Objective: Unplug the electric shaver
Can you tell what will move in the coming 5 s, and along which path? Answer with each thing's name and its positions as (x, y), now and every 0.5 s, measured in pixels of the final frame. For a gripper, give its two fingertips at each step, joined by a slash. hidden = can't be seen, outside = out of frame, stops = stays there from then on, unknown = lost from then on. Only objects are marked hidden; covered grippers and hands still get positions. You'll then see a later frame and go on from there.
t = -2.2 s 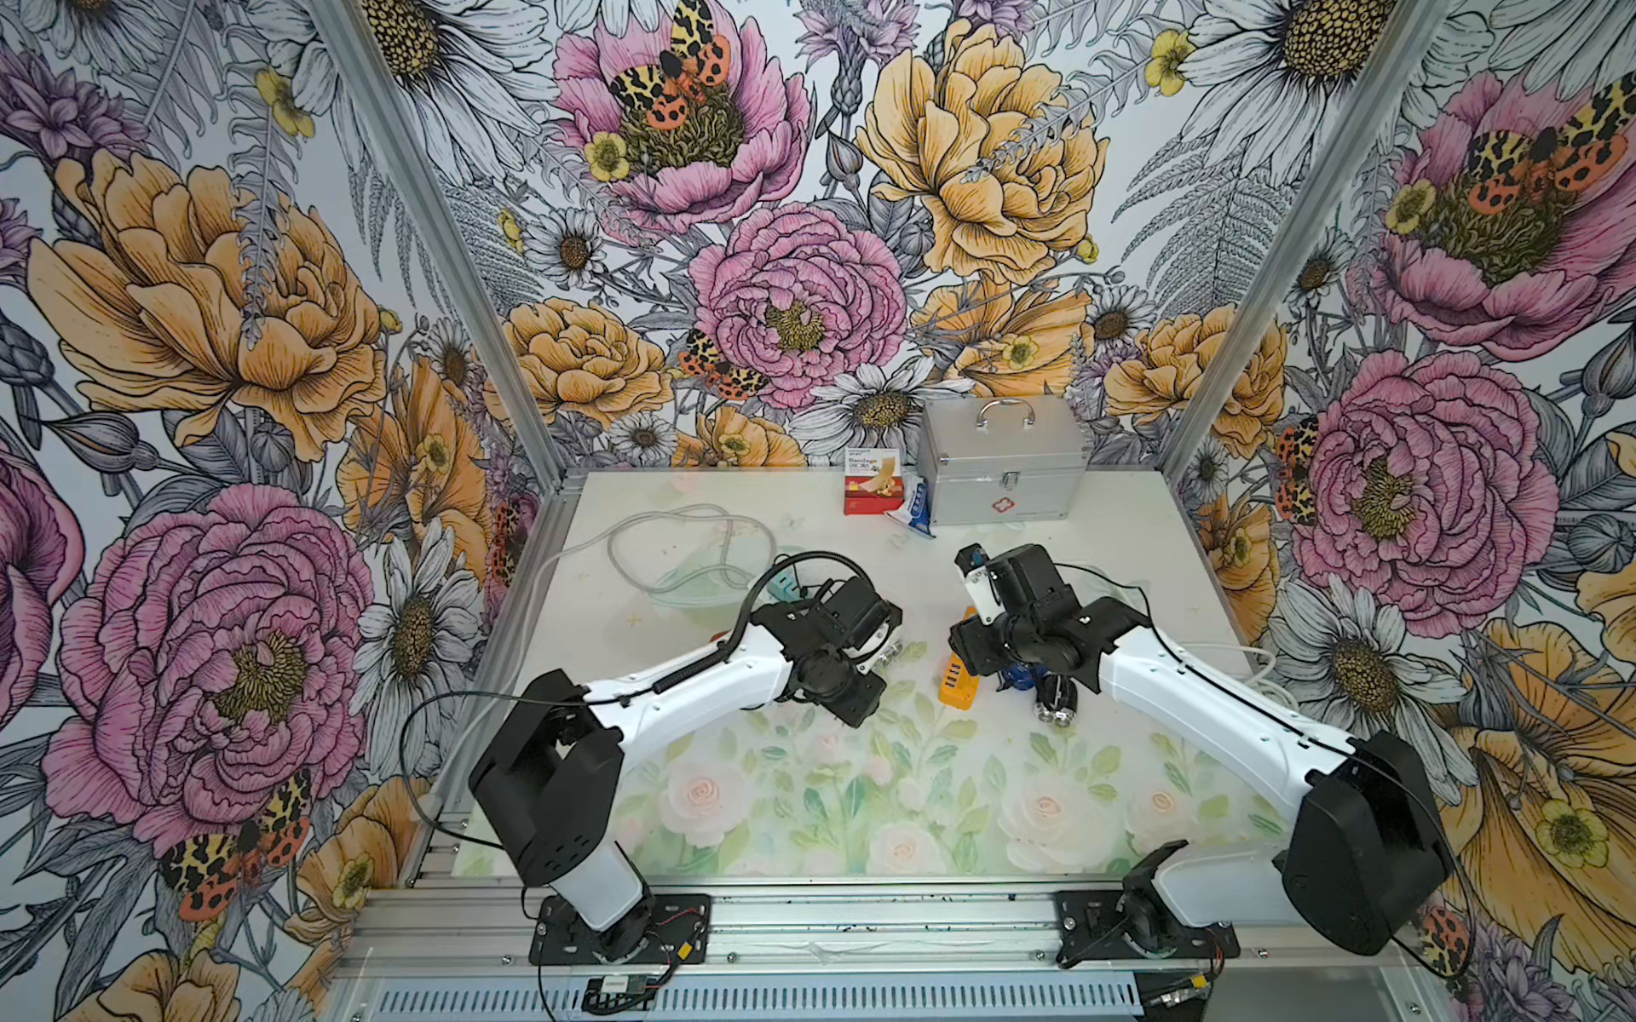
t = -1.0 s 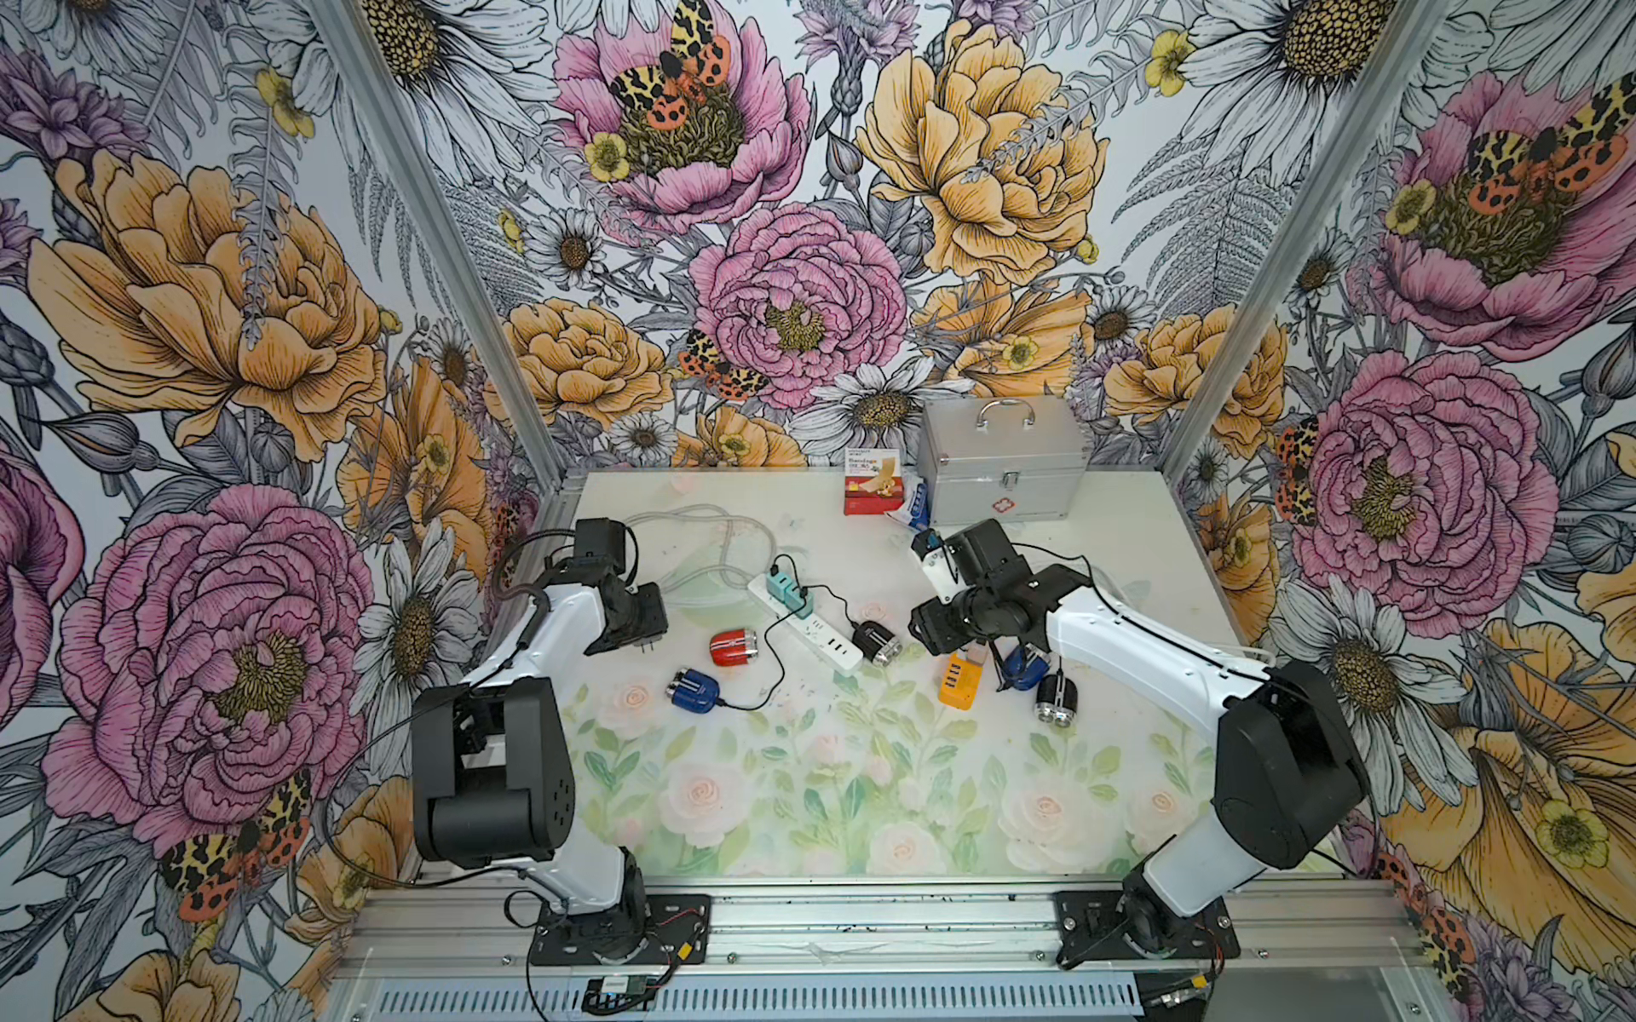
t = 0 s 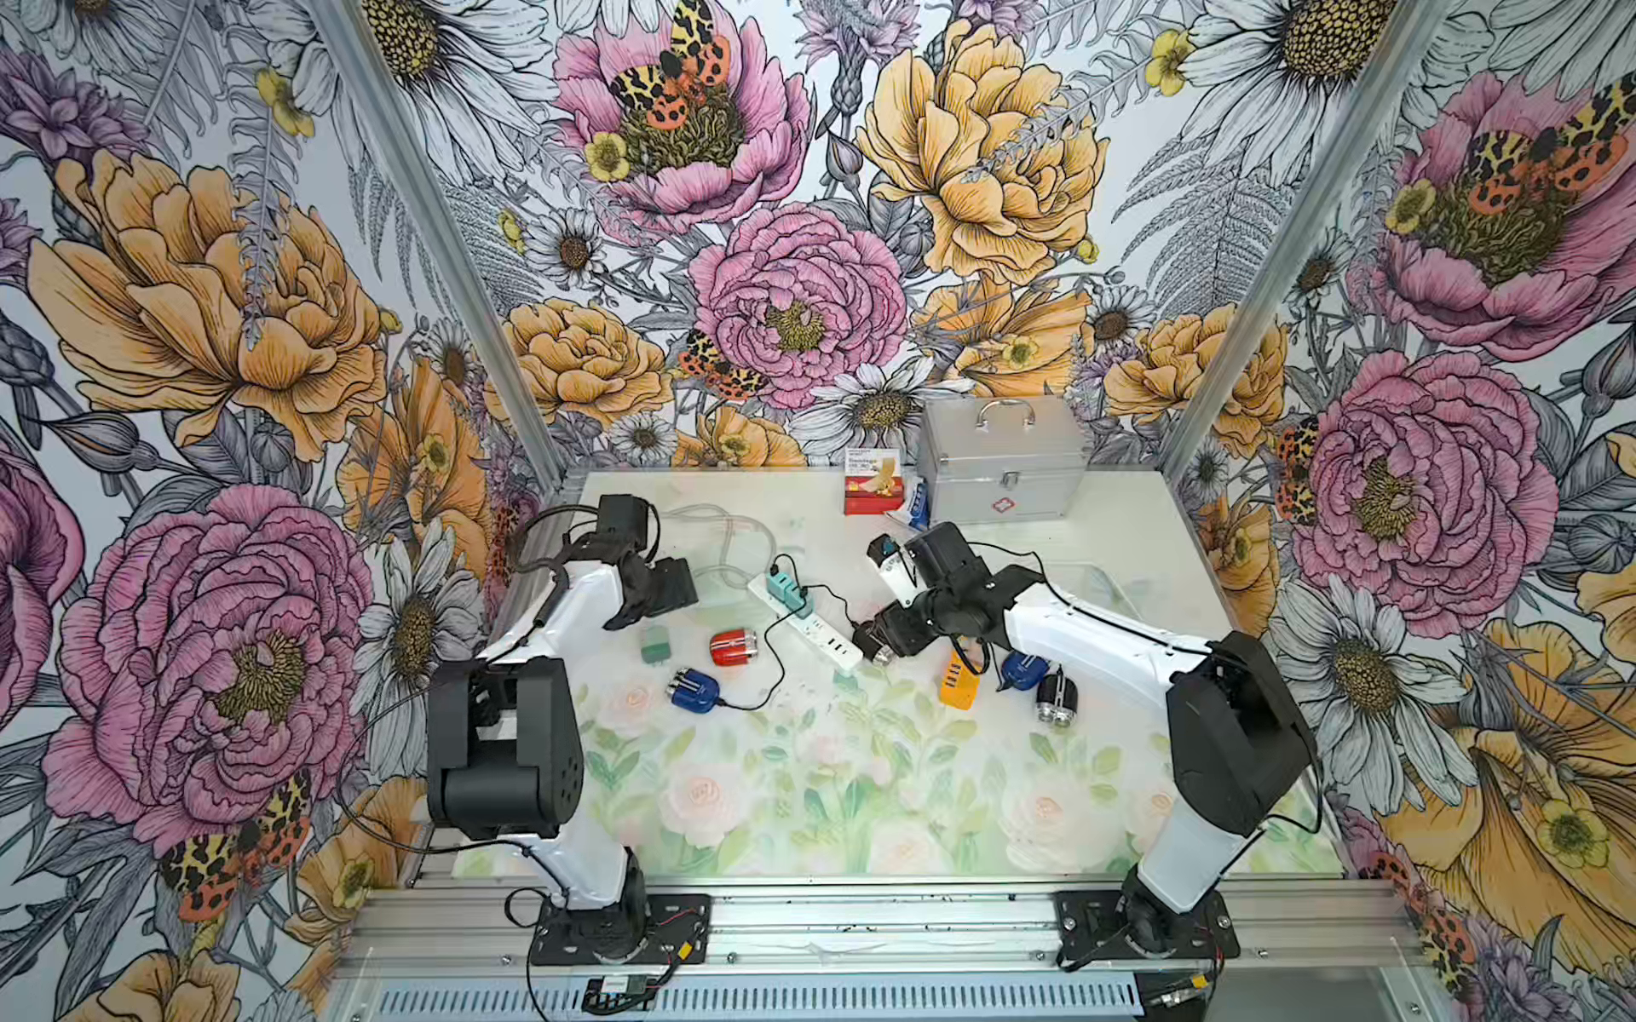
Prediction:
robot's left gripper: (638, 612)/(688, 595) (718, 582)/(753, 554) (742, 584)/(768, 550) (752, 597)/(778, 564) (756, 600)/(776, 574) (757, 611)/(775, 587) stops
robot's right gripper: (876, 631)/(902, 612) (848, 625)/(867, 608) (825, 630)/(840, 616) (811, 623)/(827, 608) (801, 615)/(819, 599) (798, 618)/(812, 603) stops

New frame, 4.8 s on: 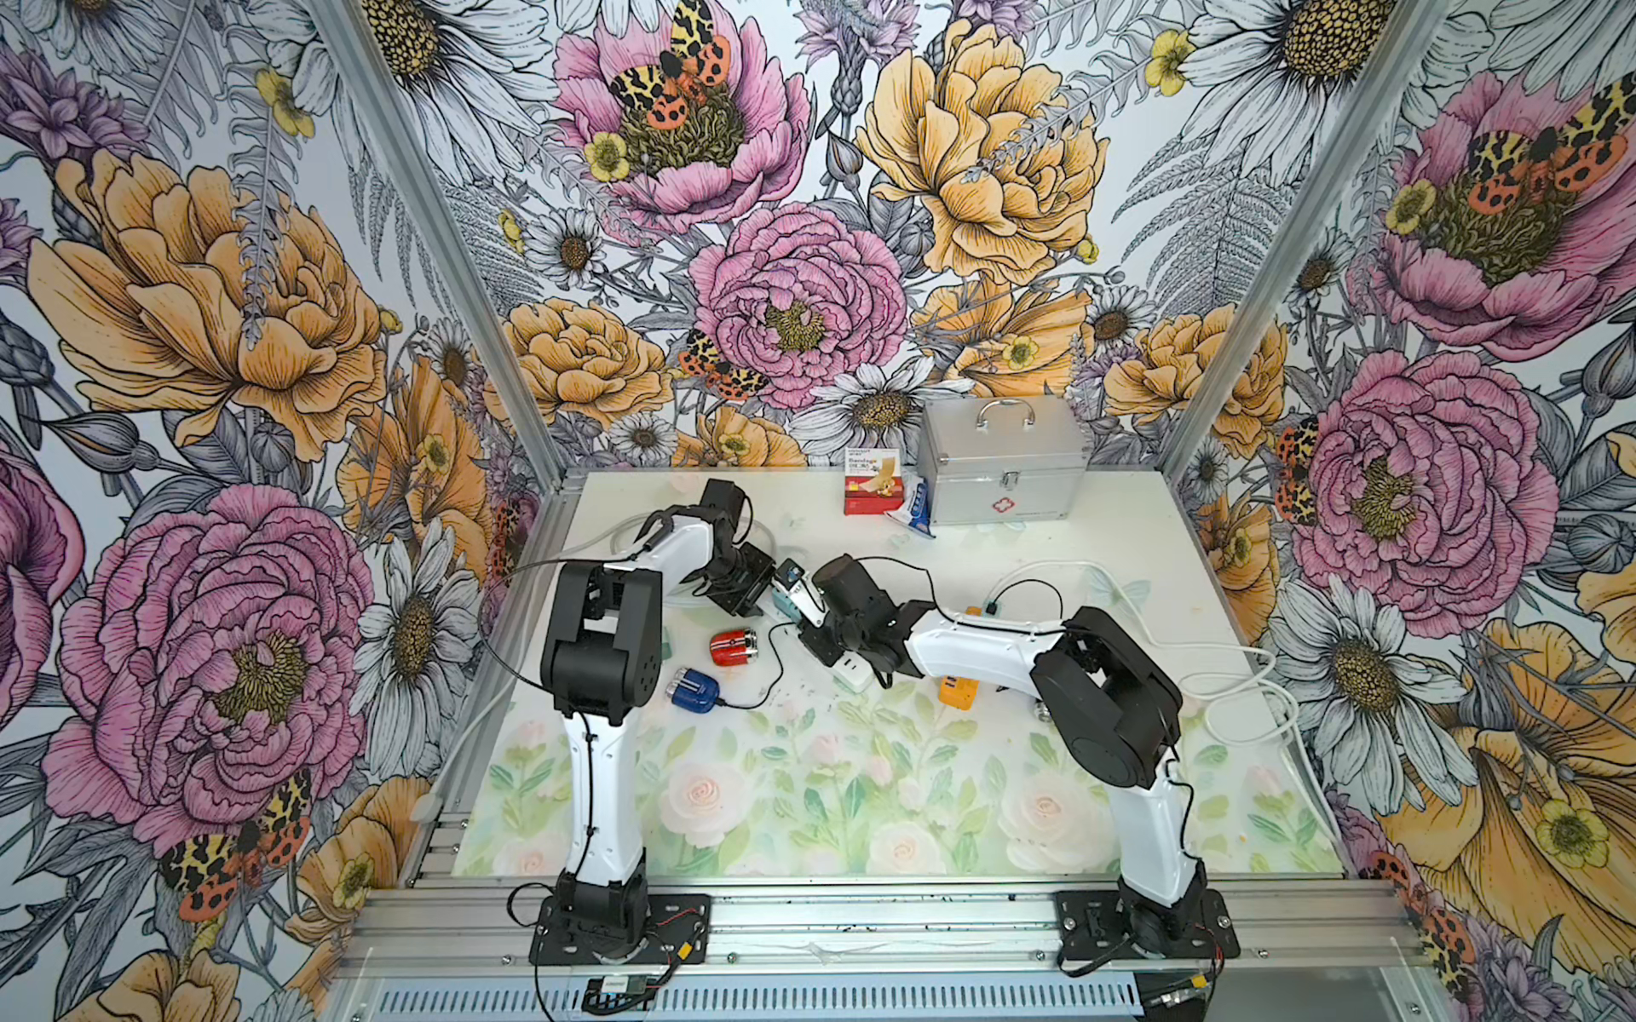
teal charger plug: hidden (803, 611) hidden hidden (805, 613) hidden hidden (810, 619) (818, 624) (832, 631) (846, 638)
robot's right gripper: (799, 625)/(811, 612) (803, 621)/(816, 610) (801, 629)/(813, 616) (803, 626)/(816, 615) (806, 629)/(818, 617) (804, 631)/(817, 617) (802, 628)/(814, 616) (811, 647)/(822, 634) (829, 648)/(841, 636) (844, 641)/(855, 631) (843, 649)/(853, 638)

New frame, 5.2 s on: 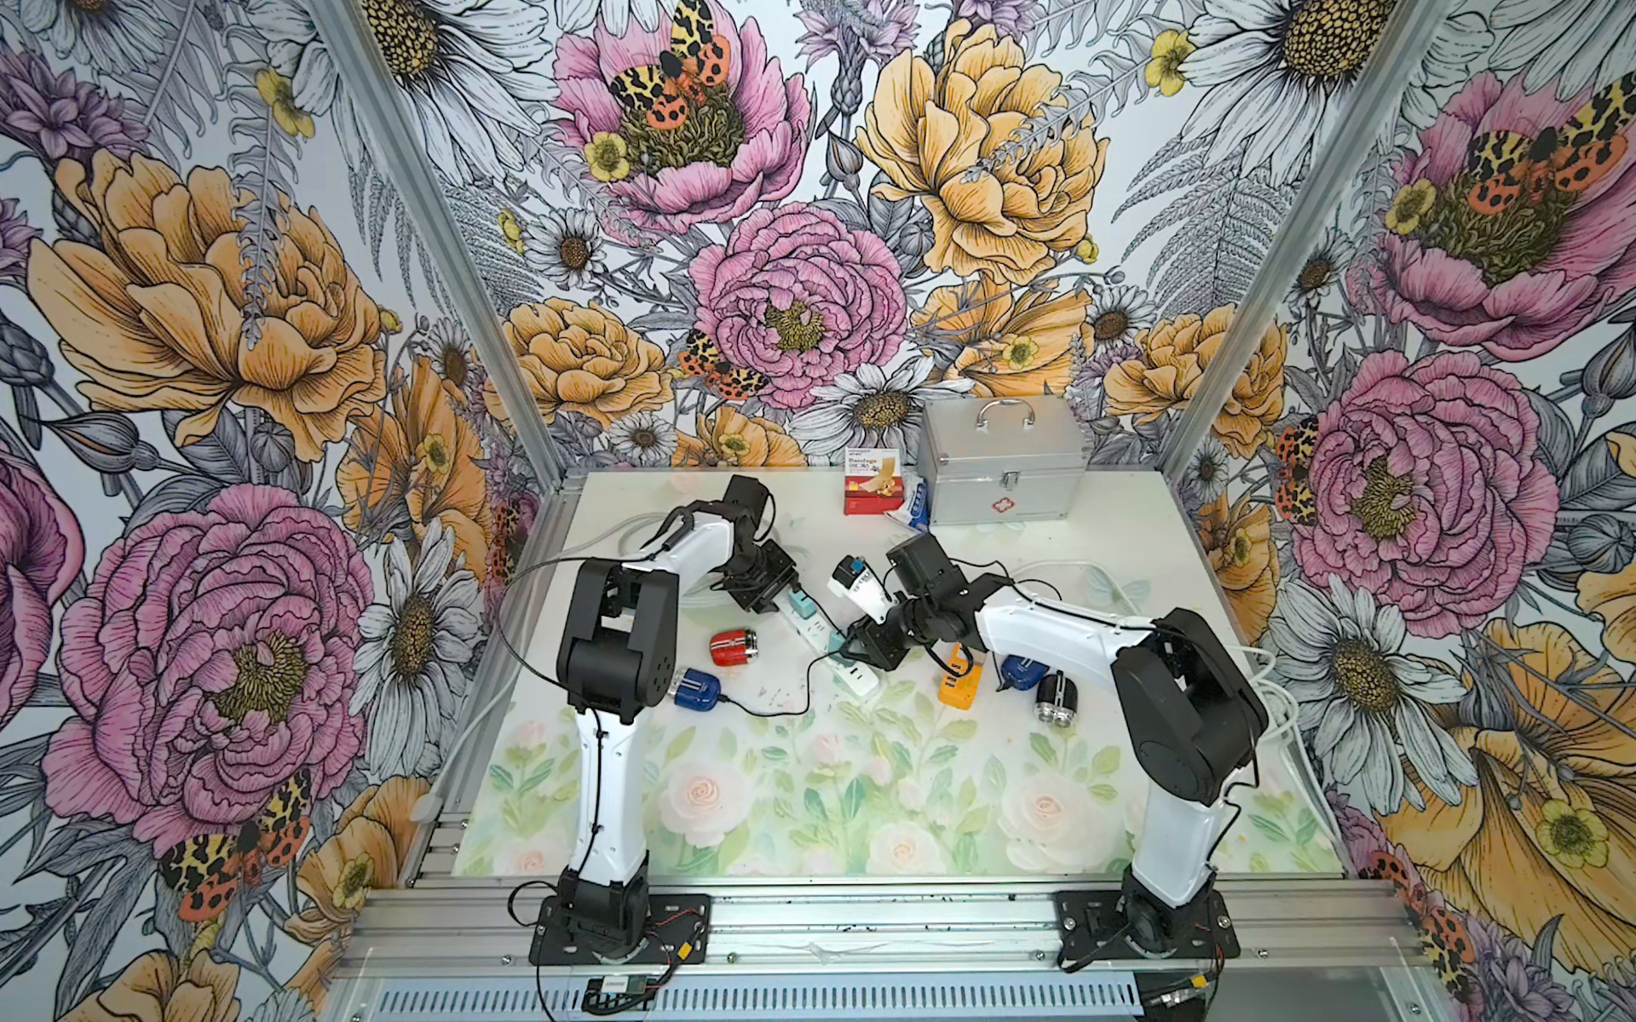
teal charger plug: (851, 641) (841, 657) (831, 673) (824, 690) stops
robot's left gripper: (778, 607)/(795, 590) (780, 608)/(798, 591) (781, 608)/(798, 592) (781, 605)/(799, 589) (773, 603)/(796, 585) (758, 593)/(796, 573) (741, 582)/(786, 569) (724, 555)/(775, 546) (710, 555)/(763, 552) stops
robot's right gripper: (842, 653)/(852, 642) (837, 665)/(845, 654) (837, 675)/(846, 664) (845, 694)/(859, 679) (868, 653)/(888, 635) (893, 627)/(917, 608) (898, 594)/(930, 607) (880, 597)/(908, 625) (879, 611)/(905, 644) (876, 622)/(902, 654) (878, 628)/(902, 656)

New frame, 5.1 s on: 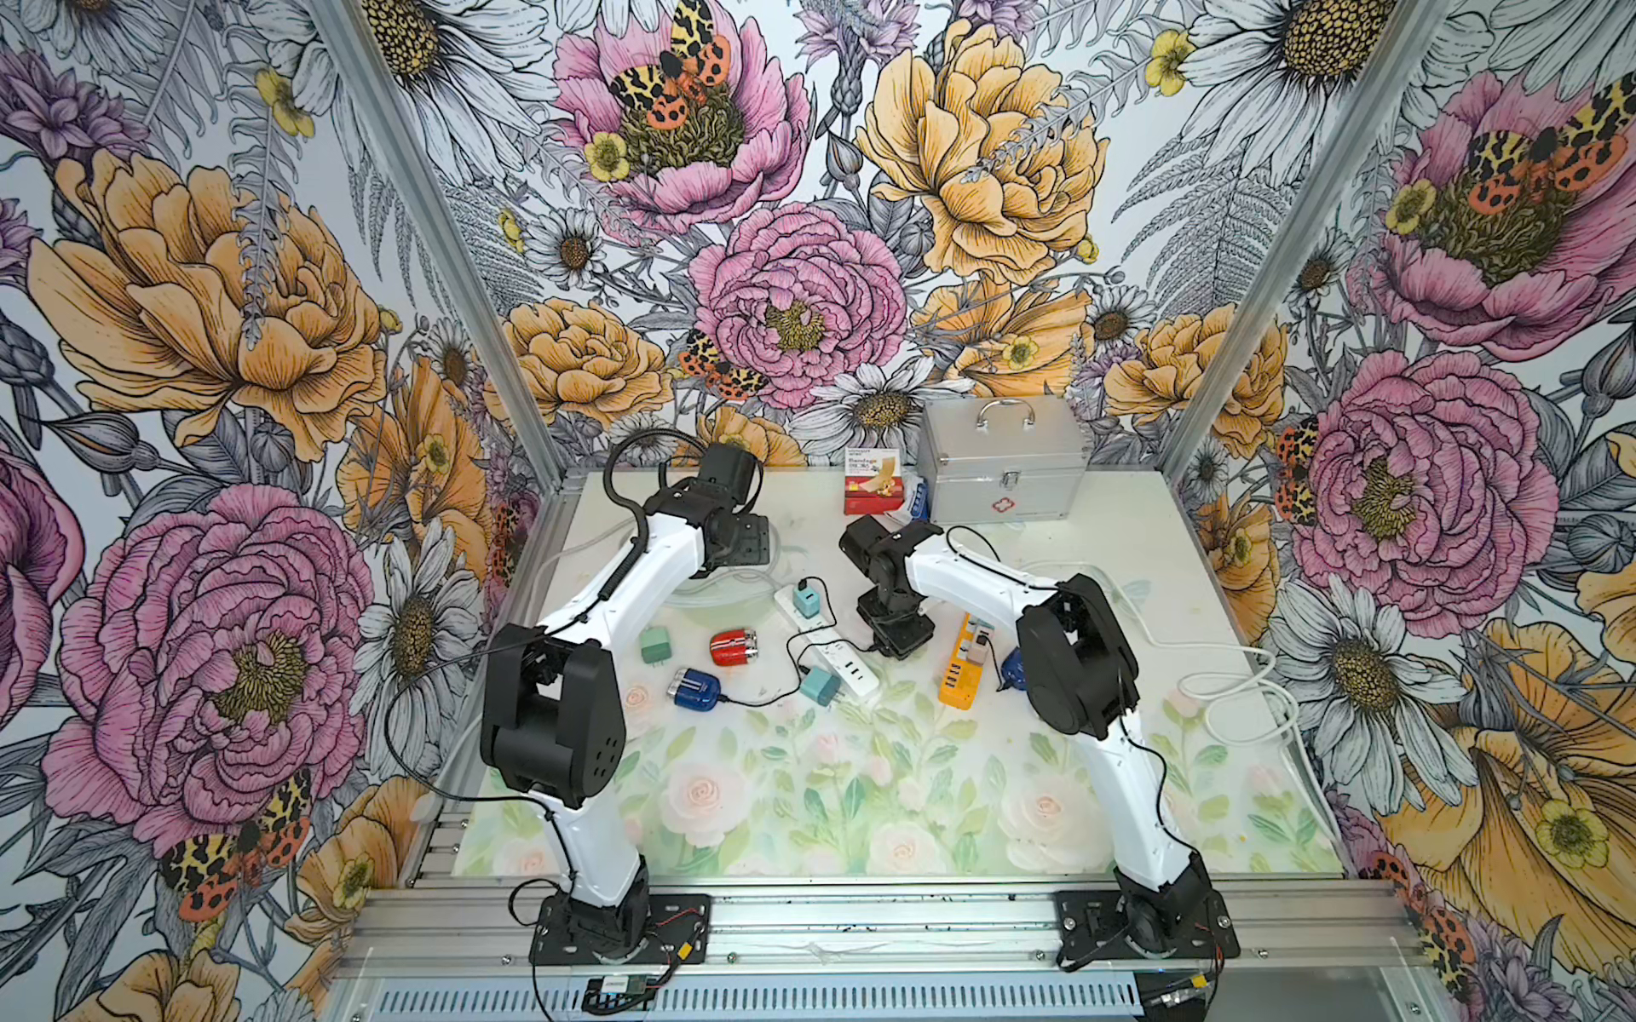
black charging cable: (821, 641) (847, 639) (863, 641) (875, 647) hidden hidden hidden hidden (884, 687) (887, 690) (887, 705)
robot's left gripper: (700, 548)/(755, 546) (736, 557)/(790, 560) (787, 626)/(829, 628) (859, 646)/(890, 656) (886, 652)/(913, 662) (899, 647)/(918, 654) (900, 639)/(918, 645) (905, 638)/(916, 641) (911, 645)/(916, 646) (912, 647)/(914, 647) (904, 666)/(906, 667)
robot's right gripper: (882, 628)/(904, 654) (902, 605)/(928, 626) (901, 589)/(936, 604) (902, 608)/(938, 622) (893, 609)/(929, 624) (890, 605)/(925, 622) (890, 605)/(924, 622) (895, 606)/(929, 624) (895, 606)/(929, 624) (896, 605)/(929, 624) (906, 598)/(939, 617)

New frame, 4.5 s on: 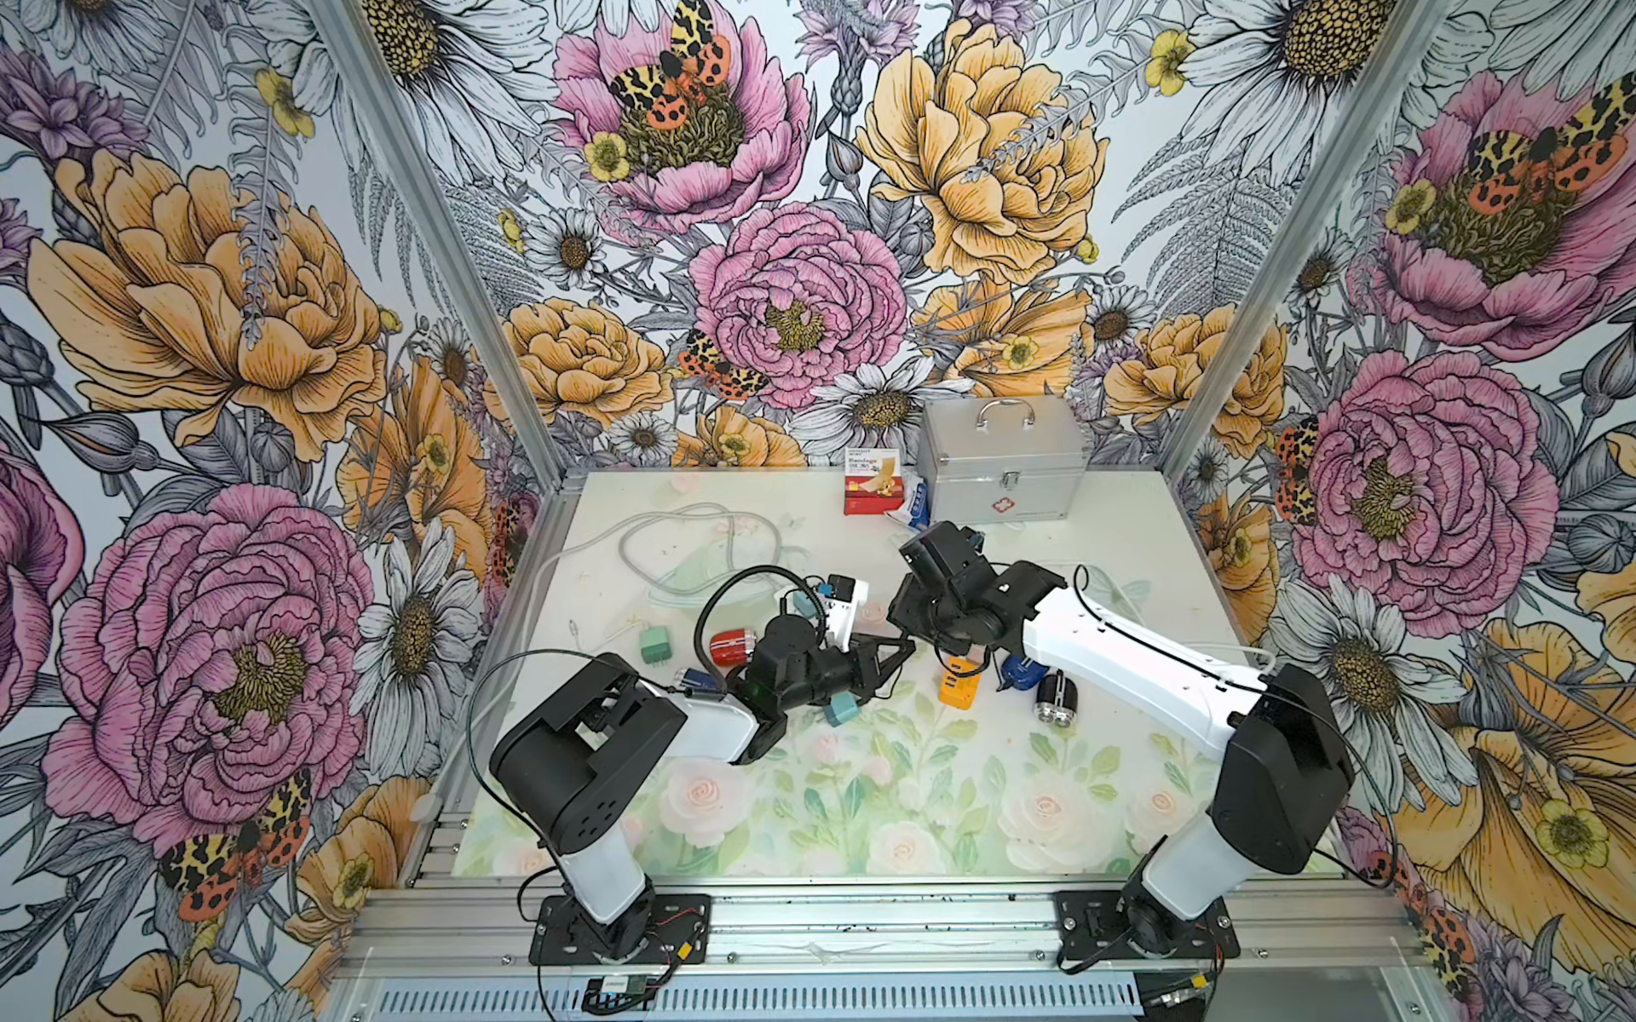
black charging cable: (887, 690) (887, 705) (882, 729) (881, 738) (873, 762) (869, 777) stops
robot's left gripper: (912, 647)/(914, 648) (904, 666)/(906, 667) (900, 700)/(904, 701) (888, 739)/(897, 742) (863, 716)/(900, 729) (747, 625)/(797, 619) (640, 622)/(682, 588) (640, 630)/(681, 595) (642, 631)/(682, 596) stops
robot's right gripper: (896, 605)/(929, 624) (906, 598)/(939, 617) (912, 594)/(947, 611) (917, 593)/(952, 608) (915, 599)/(952, 611) (890, 563)/(927, 571) (786, 566)/(822, 558) (756, 612)/(788, 594) (765, 630)/(794, 611) stops

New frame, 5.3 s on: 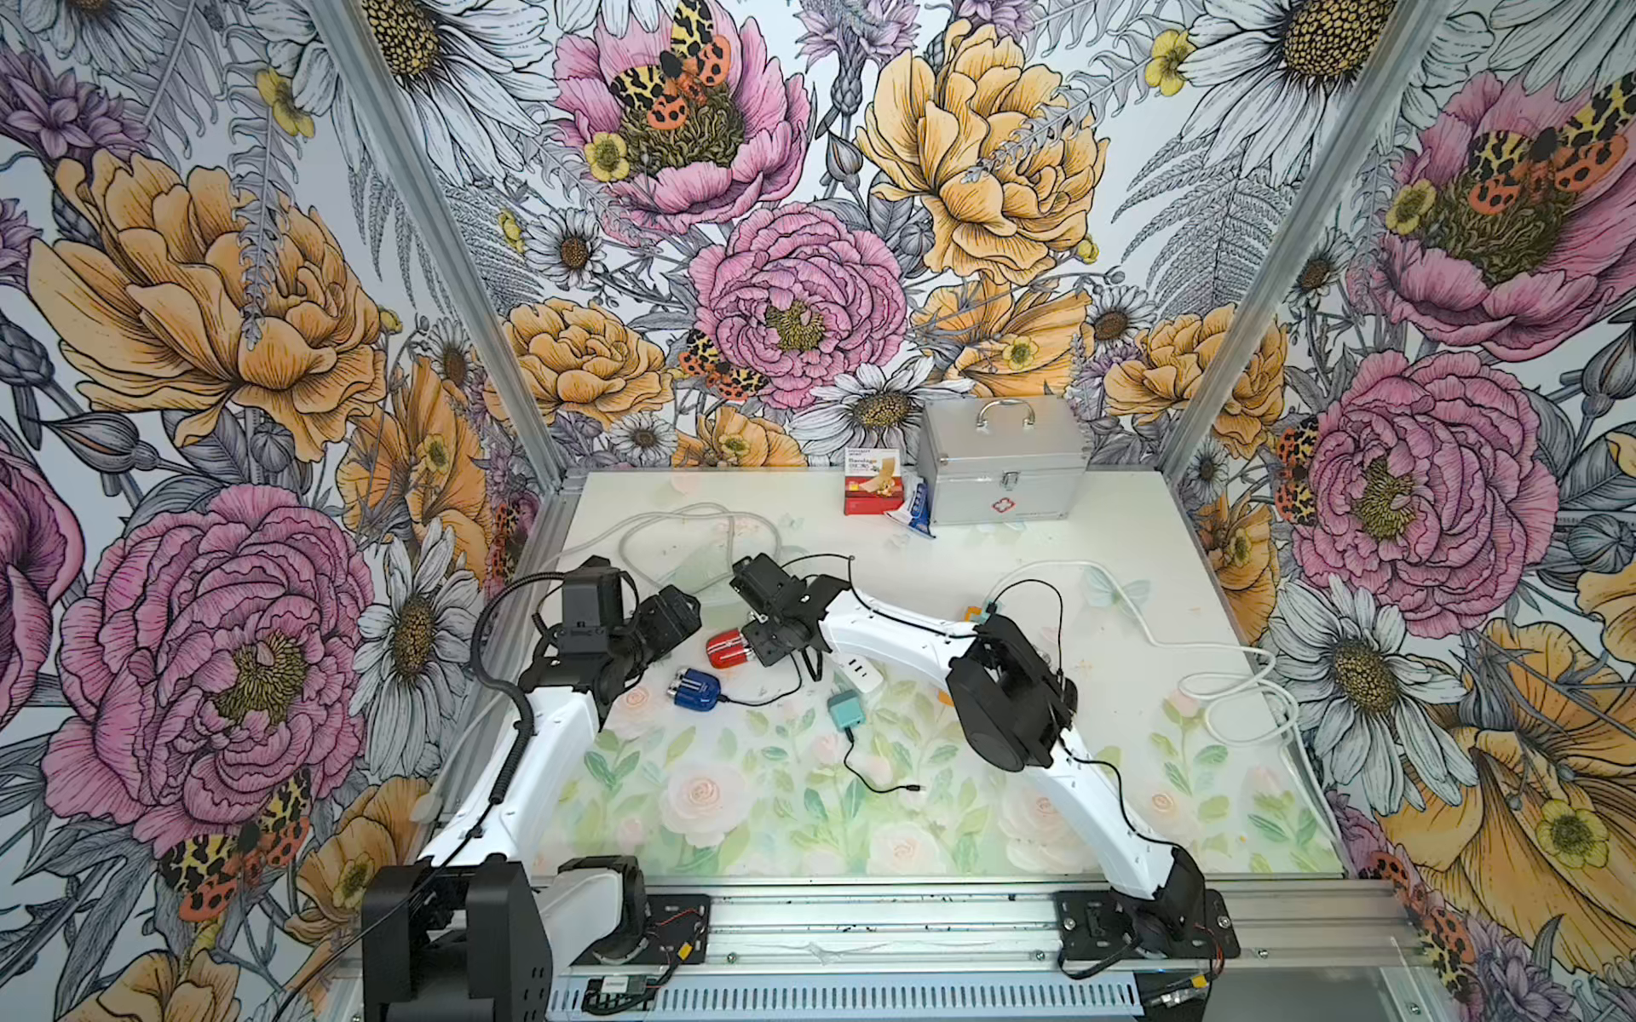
teal charger plug: (846, 710) (846, 710) (846, 710) (846, 710) hidden hidden hidden hidden (771, 662) (755, 662) (749, 662)
black charging cable: (869, 777) (869, 777) (869, 777) (869, 777) (869, 777) (869, 777) (868, 775) (854, 758) (812, 724) (798, 728) (787, 726)
robot's left gripper: (655, 636)/(697, 604) (663, 639)/(708, 609) (667, 639)/(713, 611) (712, 629)/(765, 612) (704, 635)/(758, 616) (691, 639)/(745, 617) (686, 642)/(739, 619) (685, 648)/(735, 621) (700, 685)/(733, 653) (720, 671)/(745, 640) (736, 658)/(750, 640)
robot's right gripper: (760, 641)/(788, 622) (758, 642)/(789, 621) (756, 629)/(793, 605) (834, 624)/(874, 600) (850, 715)/(885, 690) (836, 729)/(868, 705) (835, 727)/(855, 711) (818, 707)/(838, 691) (774, 678)/(792, 661) (755, 685)/(772, 668) (742, 683)/(759, 666)

